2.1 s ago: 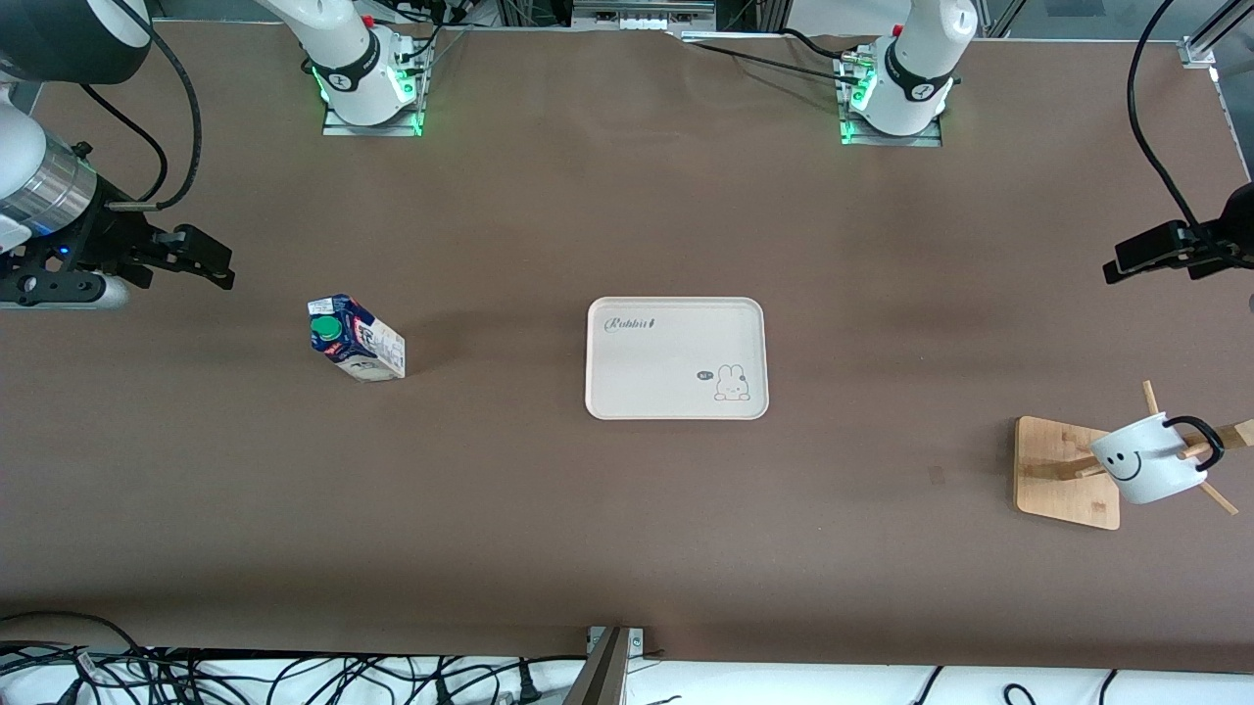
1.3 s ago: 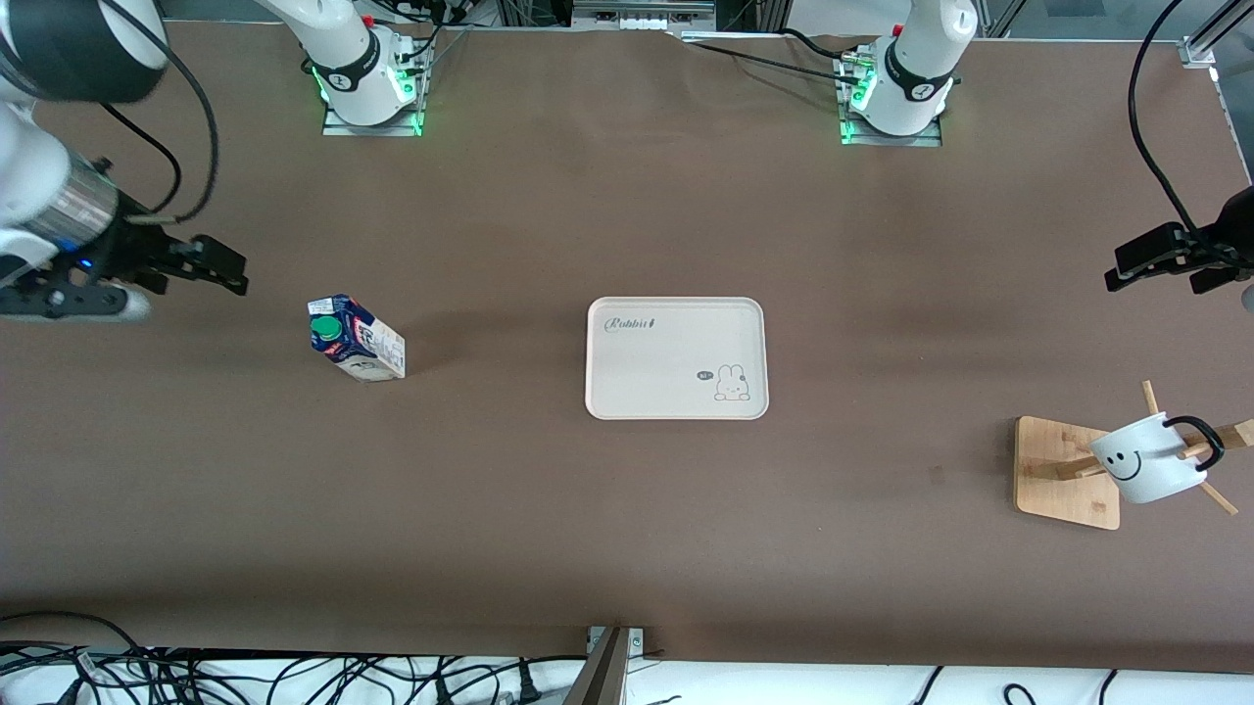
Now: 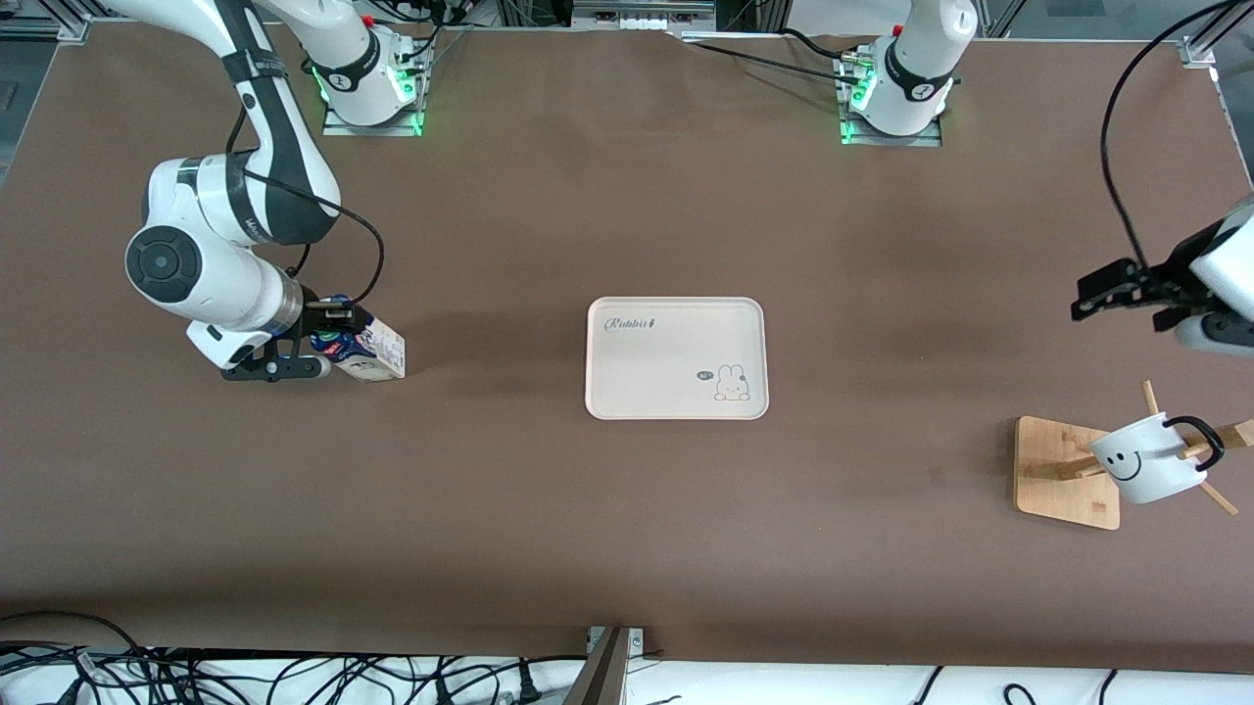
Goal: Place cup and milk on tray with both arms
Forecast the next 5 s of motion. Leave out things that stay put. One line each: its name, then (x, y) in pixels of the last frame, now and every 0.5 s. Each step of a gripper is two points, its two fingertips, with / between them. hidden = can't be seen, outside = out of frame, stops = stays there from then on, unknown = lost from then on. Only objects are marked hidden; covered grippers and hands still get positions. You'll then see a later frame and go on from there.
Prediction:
blue and white milk carton: (357, 339) (397, 347) (510, 336) (623, 325) stops
robot's left gripper: (1075, 313)/(1150, 323) (1040, 335)/(1110, 344) (1041, 316)/(1110, 325) (1064, 356)/(1138, 361) (1061, 375)/(1132, 377) (1049, 405)/(1119, 405) (1014, 411)/(1083, 410) (1029, 415)/(1095, 410) (1056, 436)/(1121, 428) (1083, 466)/(1152, 457) (1103, 476)/(1174, 466)
robot's right gripper: (310, 328)/(356, 327) (361, 329)/(387, 328) (553, 303)/(579, 303) (611, 302)/(636, 301) (604, 311)/(639, 311) (600, 317)/(659, 322) (420, 308)/(490, 313) (234, 268)/(305, 268) (189, 230)/(264, 227) (161, 239)/(238, 238) (164, 245)/(240, 245)

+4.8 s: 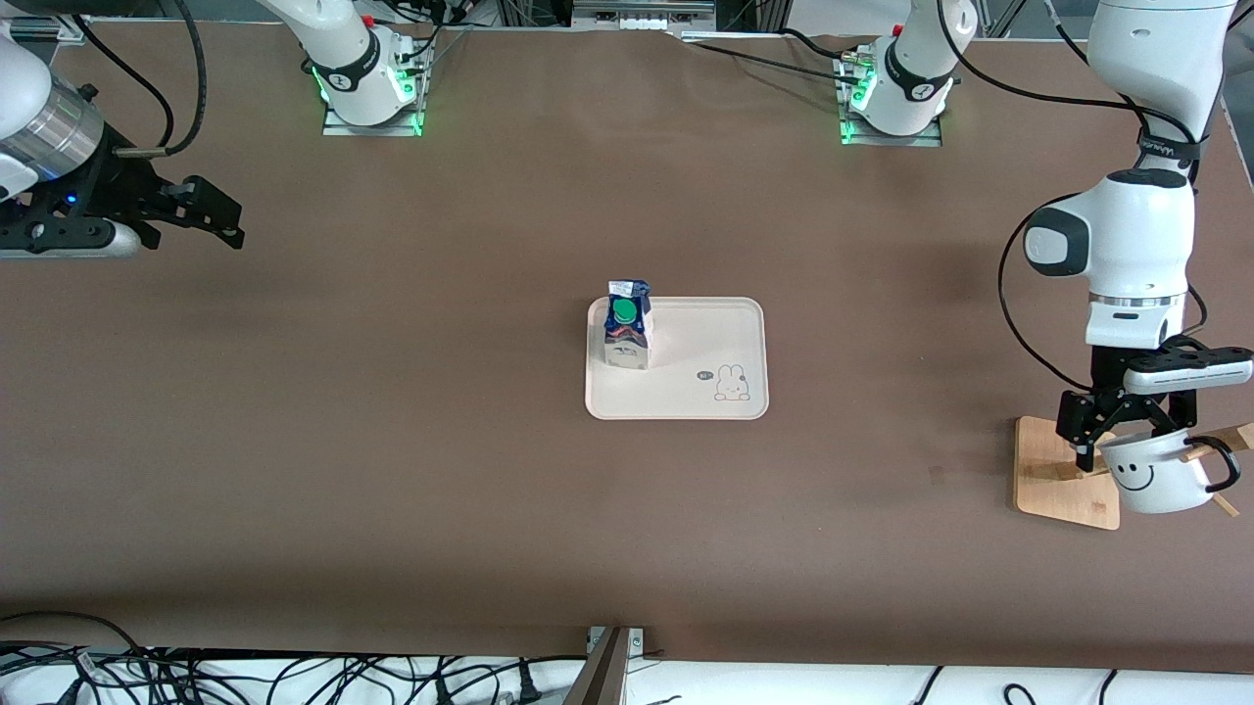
white smiley mug: (1164, 472) (1168, 466) (1170, 475) (1162, 482) (1150, 479) (1140, 479) (1130, 477) (1121, 470) (1113, 462) (1095, 451) (1063, 435)
robot's left gripper: (1088, 471)/(1158, 462) (1113, 479)/(1184, 468) (1122, 481)/(1169, 471) (1094, 478)/(1104, 476) (1089, 478)/(1097, 477) (1077, 476)/(1085, 474) (1067, 468)/(1075, 467) (1066, 466)/(1074, 465) (1055, 453)/(1063, 453) (1045, 431)/(1052, 431) (1015, 407)/(1022, 407)

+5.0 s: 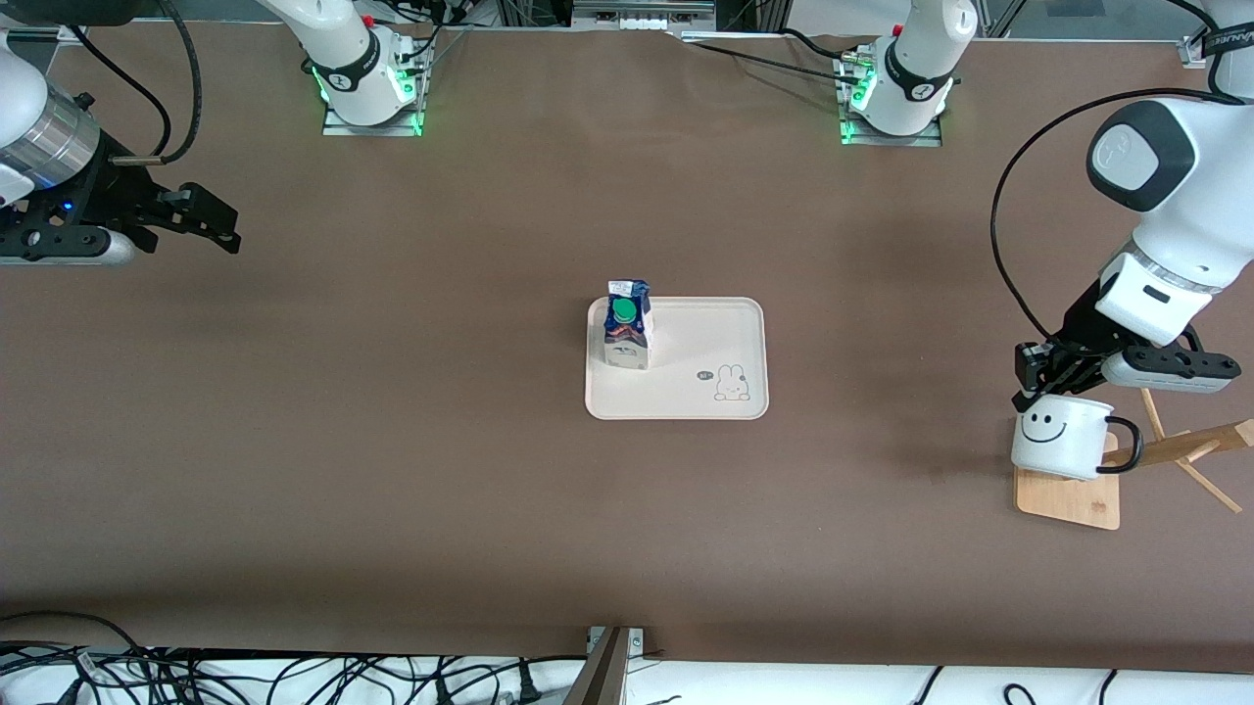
white smiley mug: (1068, 437) (1000, 409) (935, 394) (883, 392) (808, 383) (758, 369) hidden hidden hidden hidden hidden
robot's left gripper: (1017, 408)/(1024, 408) (950, 376)/(956, 377) (911, 349)/(917, 350) (861, 353)/(867, 355) (780, 337)/(786, 339) (749, 336)/(755, 338) (738, 303)/(744, 305) (721, 299)/(726, 301) (713, 296)/(719, 297) (708, 296)/(713, 298) (709, 307)/(722, 312)

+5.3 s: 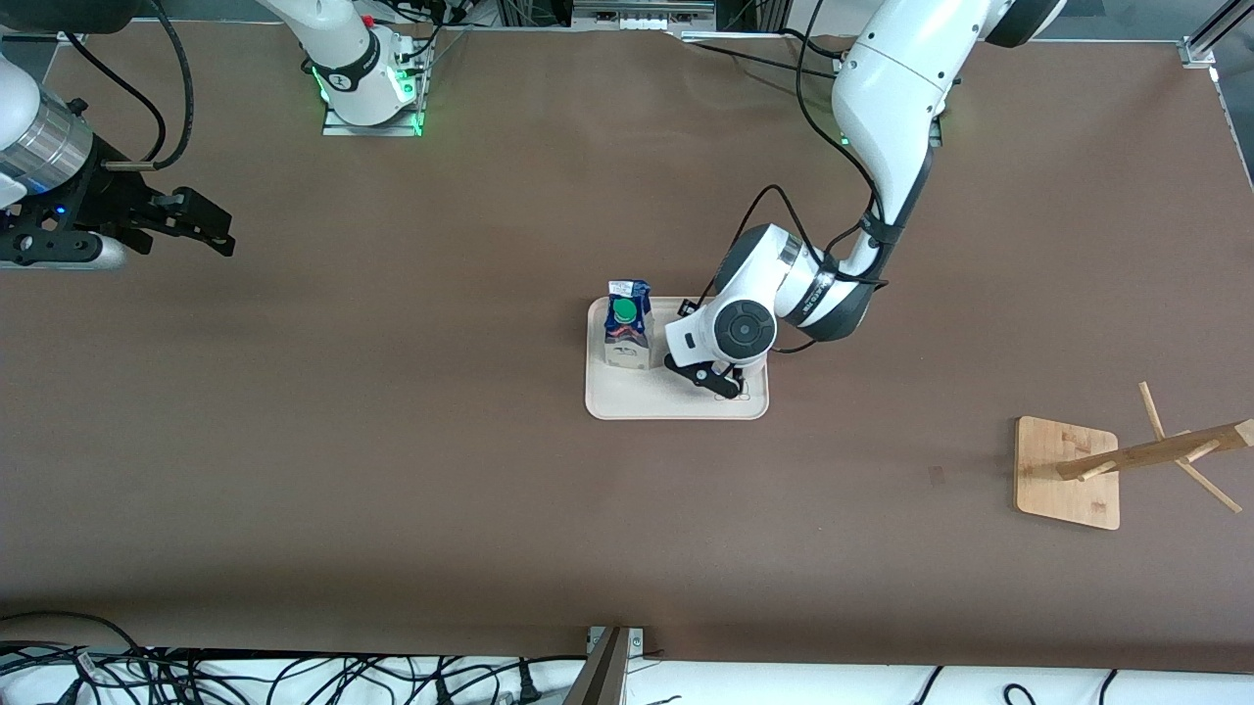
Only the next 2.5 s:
robot's left gripper: (697, 317)/(729, 333) (687, 325)/(734, 349) (709, 307)/(761, 333) (828, 301)/(894, 324) (996, 314)/(1066, 319) (1052, 305)/(1130, 306)

